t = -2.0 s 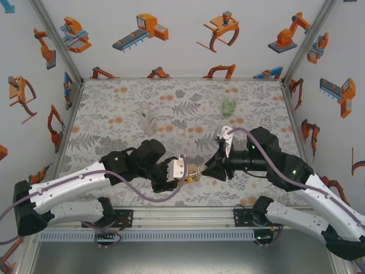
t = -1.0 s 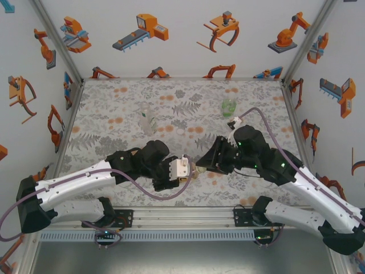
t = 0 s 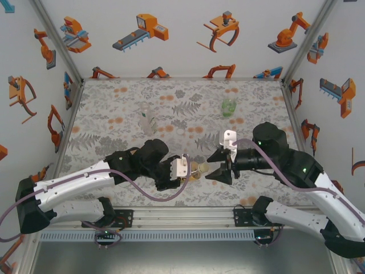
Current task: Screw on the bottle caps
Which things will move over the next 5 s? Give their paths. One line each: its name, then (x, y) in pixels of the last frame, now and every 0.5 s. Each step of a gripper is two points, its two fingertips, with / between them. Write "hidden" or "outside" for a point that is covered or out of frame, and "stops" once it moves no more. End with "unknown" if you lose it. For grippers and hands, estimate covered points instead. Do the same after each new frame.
robot's right gripper: (203, 170)/(204, 156) (201, 172)/(201, 159) (200, 170)/(201, 157) (199, 168)/(199, 159) (197, 155)/(202, 152) (202, 152)/(207, 156) (203, 143)/(213, 141) (202, 166)/(205, 150) (198, 170)/(197, 157) (196, 168)/(196, 158) (196, 169)/(196, 160)

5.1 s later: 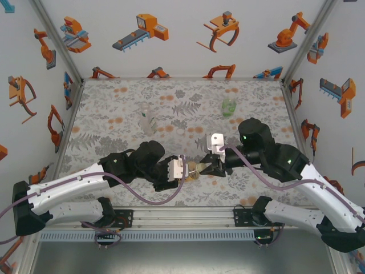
robot's right gripper: (196, 168)/(196, 160) (196, 152)/(201, 151) (201, 147)/(207, 151) (201, 151)/(208, 143) (202, 172)/(201, 157) (198, 171)/(198, 159) (198, 169)/(198, 160) (198, 154)/(203, 152) (203, 151)/(207, 155) (213, 143)/(219, 143) (207, 161)/(210, 147)

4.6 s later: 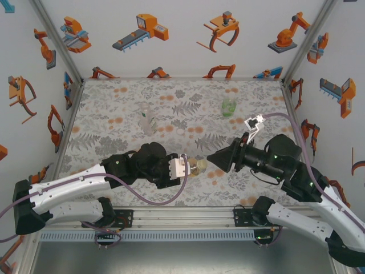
robot's right gripper: (212, 145)/(219, 142) (205, 165)/(207, 150) (200, 169)/(199, 154) (197, 170)/(196, 158) (196, 169)/(195, 159) (196, 153)/(201, 152) (200, 153)/(205, 155) (202, 150)/(210, 145) (200, 171)/(200, 156) (195, 171)/(194, 159) (194, 168)/(194, 159)

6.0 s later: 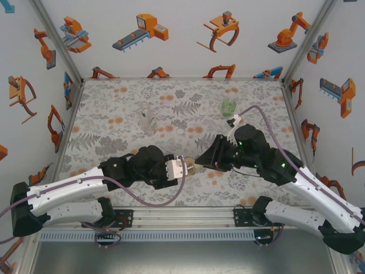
yellow tea bottle: (187, 168) (188, 170) (189, 172) (189, 172) (189, 171) (188, 169) (188, 168) (193, 162) (202, 147) (208, 122) (208, 112)
pale yellow bottle cap: (198, 164) (199, 166) (200, 169) (200, 169) (199, 167) (198, 165) (198, 164) (203, 156) (212, 136) (213, 108) (211, 98)
robot's left gripper: (180, 167)/(181, 180) (183, 171)/(183, 184) (183, 172)/(183, 185) (183, 172)/(183, 186) (183, 172)/(184, 185) (181, 168)/(183, 181) (179, 168)/(180, 181) (180, 158)/(184, 182) (171, 153)/(180, 174) (156, 151)/(169, 170) (130, 146)/(149, 161)
robot's right gripper: (201, 149)/(206, 152) (201, 150)/(207, 143) (195, 167)/(195, 155) (195, 170)/(195, 158) (195, 168)/(194, 159) (197, 152)/(202, 149) (201, 152)/(206, 156) (206, 145)/(212, 148) (211, 124)/(218, 125) (210, 96)/(217, 96) (206, 89)/(213, 87)

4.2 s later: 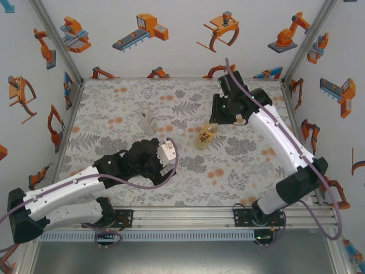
yellow tea bottle: (206, 136) (209, 112) (208, 111) stops
pale yellow bottle cap: (214, 123) (212, 98) (211, 97) stops
clear bottle with green label: (147, 119) (147, 119) (147, 119) (147, 119) (147, 119) (147, 119) (147, 119) (147, 119) (146, 119) (149, 122) (154, 139)
robot's left gripper: (165, 151)/(176, 171) (146, 149)/(161, 167) (127, 147)/(146, 161) (125, 149)/(144, 161) (122, 153)/(141, 164) (121, 159)/(137, 173) (116, 159)/(132, 174) (114, 159)/(130, 174) (114, 159)/(130, 174) (114, 160)/(131, 174) (121, 157)/(135, 176)
robot's right gripper: (212, 111)/(219, 112) (209, 89)/(215, 88) (206, 89)/(212, 87) (202, 91)/(215, 88) (204, 91)/(217, 87) (182, 111)/(192, 106) (155, 114)/(165, 105) (141, 108)/(150, 98) (138, 115)/(144, 107) (140, 118)/(146, 111) (147, 130)/(151, 119)

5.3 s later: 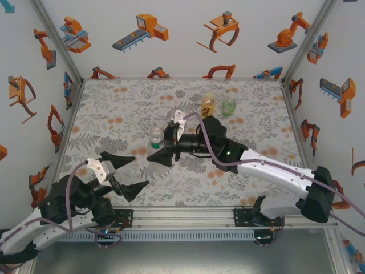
clear bottle with green label: (156, 151) (153, 167) (150, 168) (145, 176) (146, 175) (146, 167) (136, 155) (140, 154) stops
robot's left gripper: (132, 154)/(145, 177) (155, 155)/(161, 183) (157, 161)/(160, 183) (156, 165)/(158, 187) (157, 169)/(158, 186) (154, 162)/(158, 176) (141, 153)/(149, 163) (144, 153)/(152, 163) stops
robot's right gripper: (147, 149)/(150, 136) (144, 166)/(145, 151) (141, 167)/(141, 152) (135, 177)/(136, 160) (136, 176)/(137, 159) (151, 165)/(157, 143) (178, 133)/(191, 126) (177, 124)/(189, 121) (175, 125)/(186, 123) (173, 124)/(182, 122) (174, 124)/(181, 122)

